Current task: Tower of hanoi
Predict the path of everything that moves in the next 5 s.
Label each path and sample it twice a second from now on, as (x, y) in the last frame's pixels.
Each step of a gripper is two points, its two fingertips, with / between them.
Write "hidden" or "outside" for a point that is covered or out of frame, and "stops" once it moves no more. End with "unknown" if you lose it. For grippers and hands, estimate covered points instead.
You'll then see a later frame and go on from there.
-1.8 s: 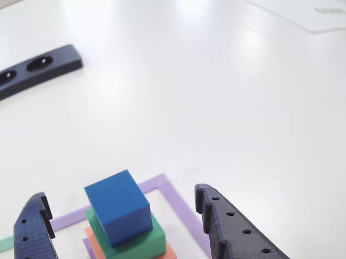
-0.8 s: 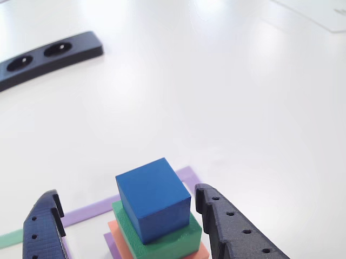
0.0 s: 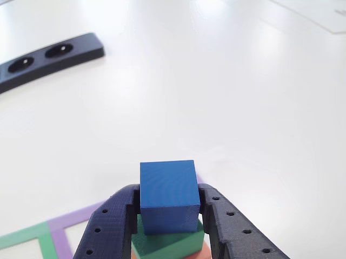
blue cube: (169, 197) (169, 197) (169, 197) (169, 197) (169, 197) (169, 197) (169, 197) (169, 197) (169, 198) (168, 201) (161, 237)
green block: (167, 229) (180, 249) (167, 169) (176, 129) (227, 110) (292, 109) (341, 147) hidden hidden hidden (345, 202)
black robot gripper: (137, 186)/(200, 186) (137, 186)/(200, 186) (137, 186)/(200, 186) (137, 186)/(200, 186) (137, 186)/(200, 186) (137, 186)/(200, 186) (137, 186)/(200, 186) (137, 186)/(200, 186) (133, 186)/(200, 186) (104, 186)/(199, 186) (105, 186)/(198, 186)

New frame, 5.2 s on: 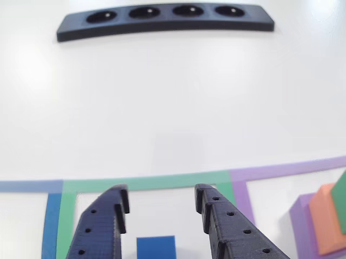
blue cube: (157, 256) (82, 155) (71, 153) (39, 179) (21, 224) hidden hidden hidden hidden hidden hidden
green block: (345, 202) (221, 94) (180, 90) (136, 101) (120, 154) (104, 189) (113, 202) (131, 200) (134, 204) (144, 198) (153, 197)
black robot gripper: (125, 186)/(198, 186) (170, 188)/(198, 186) (158, 187)/(198, 186) (114, 186)/(198, 186) (43, 195)/(198, 186) (6, 204)/(198, 186) (5, 204)/(198, 186) (5, 204)/(198, 186) (11, 202)/(198, 186) (25, 198)/(198, 186) (76, 189)/(198, 186)

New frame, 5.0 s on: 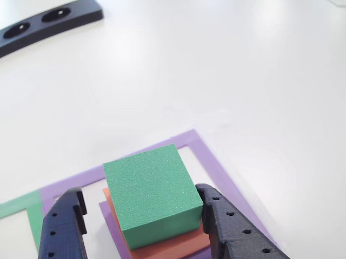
blue cube: hidden hidden hidden (71, 243) (116, 163) hidden hidden (318, 213) (340, 237) (345, 246) hidden
black robot gripper: (79, 188)/(198, 186) (110, 186)/(200, 186) (115, 186)/(201, 186) (115, 186)/(201, 186) (115, 186)/(201, 186) (115, 186)/(201, 186) (115, 186)/(201, 186) (115, 186)/(201, 186) (115, 186)/(201, 186) (115, 186)/(201, 186) (101, 186)/(199, 186)

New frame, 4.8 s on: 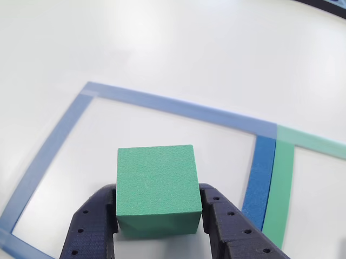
blue cube: hidden hidden (332, 256) (253, 172) (191, 111) (159, 112) (133, 145) (110, 166) (127, 176) (143, 186) (159, 196)
green block: (158, 192) (156, 207) (128, 226) (96, 159) (74, 112) (44, 126) (0, 169) hidden hidden hidden hidden
black robot gripper: (115, 186)/(201, 186) (86, 187)/(198, 186) (92, 186)/(198, 186) (141, 187)/(198, 186) (170, 188)/(198, 186) (141, 187)/(198, 186) (78, 188)/(198, 186) (53, 191)/(198, 186) (76, 189)/(198, 186) (99, 187)/(198, 186) (123, 185)/(198, 186)

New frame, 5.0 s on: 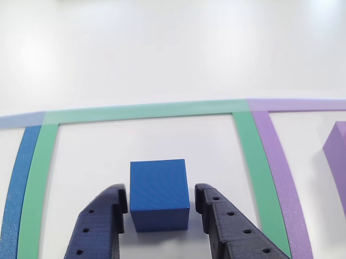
blue cube: (159, 196) (165, 196) (169, 195) (169, 195) (169, 195) (169, 195) (169, 195) (169, 195) (169, 195) (169, 195) (166, 227)
green block: hidden hidden (4, 201) (39, 159) (136, 134) (157, 126) (165, 170) (170, 203) (174, 222) (173, 214) (172, 239)
black robot gripper: (123, 185)/(198, 186) (131, 185)/(199, 186) (137, 186)/(200, 186) (137, 186)/(200, 186) (137, 186)/(200, 186) (137, 186)/(200, 186) (137, 186)/(200, 186) (137, 186)/(200, 186) (137, 186)/(200, 186) (137, 186)/(200, 186) (117, 186)/(199, 186)

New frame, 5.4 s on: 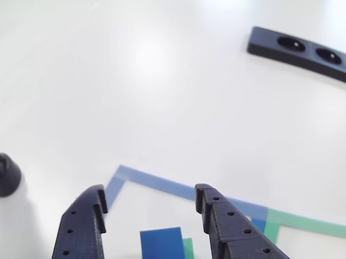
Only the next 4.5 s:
blue cube: (163, 252) (109, 162) (66, 156) hidden hidden hidden hidden hidden hidden hidden
green block: (170, 258) (118, 171) (74, 162) (23, 191) hidden hidden hidden hidden hidden hidden
black robot gripper: (101, 186)/(198, 186) (168, 188)/(198, 186) (170, 188)/(198, 186) (134, 186)/(198, 186) (60, 192)/(198, 186) (14, 205)/(198, 186) (0, 213)/(198, 186) (0, 213)/(198, 186) (0, 211)/(198, 186) (1, 208)/(198, 186)

